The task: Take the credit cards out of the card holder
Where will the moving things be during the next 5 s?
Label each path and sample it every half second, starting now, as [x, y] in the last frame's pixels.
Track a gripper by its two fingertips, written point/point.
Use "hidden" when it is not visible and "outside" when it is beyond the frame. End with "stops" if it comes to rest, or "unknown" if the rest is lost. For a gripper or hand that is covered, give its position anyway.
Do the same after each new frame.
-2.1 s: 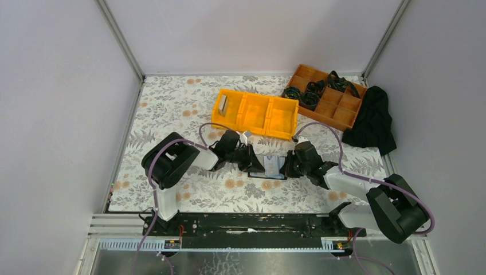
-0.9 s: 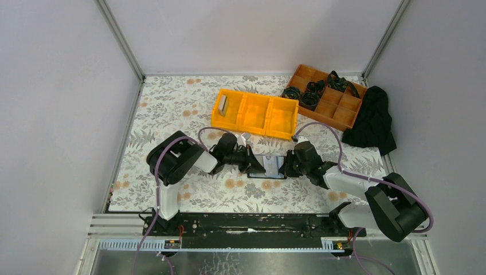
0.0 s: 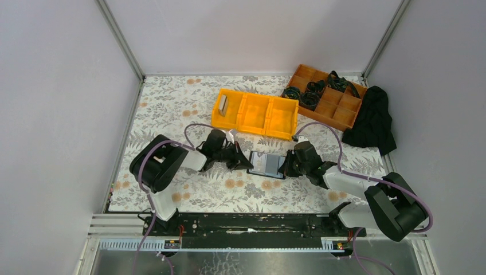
white credit card: [260, 162] [259, 156] [260, 149] [261, 143] [261, 141] [260, 141] [259, 140] [253, 122] [239, 96] [232, 96] [238, 108]
robot's left gripper: [253, 166]/[253, 166] [253, 159]/[253, 159] [254, 152]/[254, 152] [255, 149]/[255, 149] [254, 146]/[254, 146] [254, 147]/[254, 147] [253, 147]/[253, 147] [245, 143]/[245, 142] [222, 136]/[229, 135] [206, 140]/[214, 137] [204, 142]/[213, 139]
robot's right gripper: [280, 170]/[280, 170] [279, 169]/[279, 169] [277, 163]/[285, 163] [266, 146]/[277, 142] [266, 141]/[272, 139] [268, 140]/[268, 140] [265, 140]/[265, 140] [265, 128]/[265, 128] [241, 93]/[241, 93] [228, 87]/[228, 87] [237, 112]/[237, 112]

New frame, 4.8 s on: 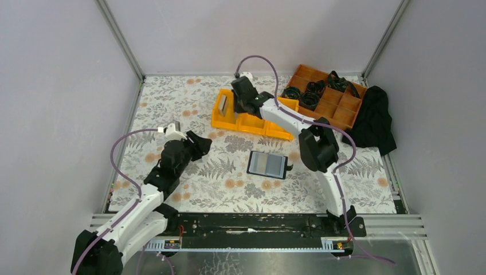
white credit card: [236, 109] [242, 109] [246, 138] [247, 140] [244, 142] [243, 141] [243, 120] [241, 100] [233, 93] [228, 101] [226, 107]
robot's left gripper: [203, 143]/[211, 139] [214, 136]/[222, 134] [233, 133]/[237, 136] [236, 137]/[240, 141] [247, 143]/[249, 146] [242, 138]/[244, 140] [245, 137]/[245, 137] [239, 93]/[239, 93] [229, 81]/[229, 81] [227, 90]/[227, 90] [227, 99]/[227, 99]
robot's right gripper: [235, 104]/[235, 104] [247, 109]/[247, 109] [252, 139]/[252, 139] [254, 142]/[254, 142] [250, 144]/[250, 144] [251, 142]/[251, 142] [252, 142]/[255, 140] [256, 143]/[268, 139] [249, 155]/[261, 152] stops

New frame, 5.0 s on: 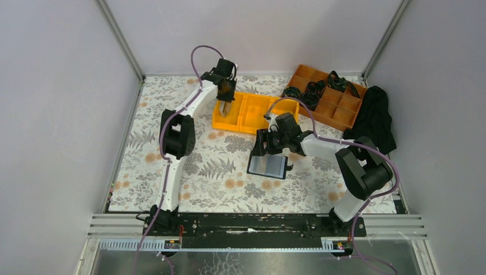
robot's left gripper: [227, 99]/[227, 99] [225, 102]/[225, 102] [225, 100]/[225, 100] [224, 100]/[224, 100] [223, 100]/[223, 100] [225, 100]/[225, 100] [223, 100]/[225, 100] [222, 100]/[225, 100] [222, 99]/[225, 100] [221, 93]/[224, 93] [225, 89]/[231, 89]

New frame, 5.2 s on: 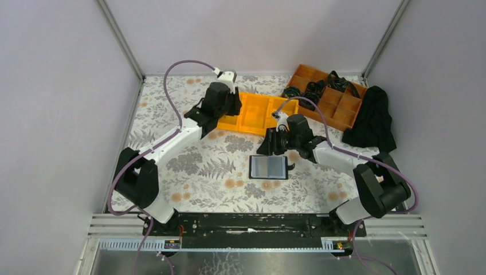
robot's left gripper: [235, 102]/[240, 103] [254, 152]/[254, 152] [257, 164]/[257, 164] [260, 162]/[260, 162] [260, 162]/[260, 162] [260, 161]/[260, 161] [251, 155]/[251, 155] [250, 156]/[250, 156] [245, 149]/[245, 149] [247, 156]/[257, 159] [257, 161]/[265, 164]
robot's right gripper: [257, 151]/[263, 150] [277, 158]/[285, 157] [283, 167]/[283, 167] [284, 167]/[284, 167] [284, 168]/[284, 168] [276, 171]/[276, 171] [274, 172]/[274, 172] [268, 163]/[268, 163] [260, 167]/[260, 167] [259, 157]/[259, 157] [278, 175]/[278, 175]

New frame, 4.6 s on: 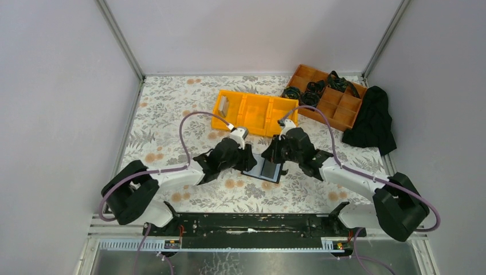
black credit card: [269, 169] [269, 168] [271, 169] [272, 169] [271, 168] [269, 167] [268, 167] [263, 166] [260, 165] stops
robot's left gripper: [249, 160]/[258, 163] [259, 164]/[265, 165] [266, 168]/[268, 168] [272, 169]/[272, 168] [272, 172]/[272, 172] [268, 168]/[269, 168] [267, 167]/[270, 167] [262, 167]/[265, 166] [260, 167]/[262, 166] [256, 168]/[259, 167] [251, 168]/[254, 167]
robot's right gripper: [262, 155]/[262, 155] [279, 174]/[279, 174] [280, 172]/[280, 172] [278, 169]/[278, 169] [277, 168]/[277, 168] [275, 165]/[275, 165] [272, 167]/[272, 167] [272, 166]/[272, 166] [269, 164]/[269, 164] stops

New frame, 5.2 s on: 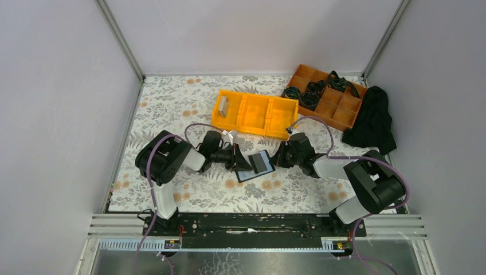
black credit card: [257, 163] [258, 163] [259, 163] [259, 163] [253, 163] [250, 162] [252, 157] [254, 151] [257, 153] stops
robot's left gripper: [251, 168]/[252, 168] [251, 167]/[254, 165] [255, 167]/[257, 165] [256, 166]/[256, 166] [249, 165]/[249, 165] [244, 165]/[244, 165] [244, 161]/[244, 161] [249, 156]/[249, 156] [252, 160]/[252, 160] [254, 159]/[254, 159] [258, 152]/[258, 152]
robot's right gripper: [270, 161]/[270, 161] [270, 161]/[270, 161] [270, 161]/[270, 161] [270, 161]/[270, 161] [272, 160]/[272, 160] [272, 160]/[272, 160] [269, 155]/[277, 155] [262, 153]/[269, 148] [262, 155]/[264, 153] stops

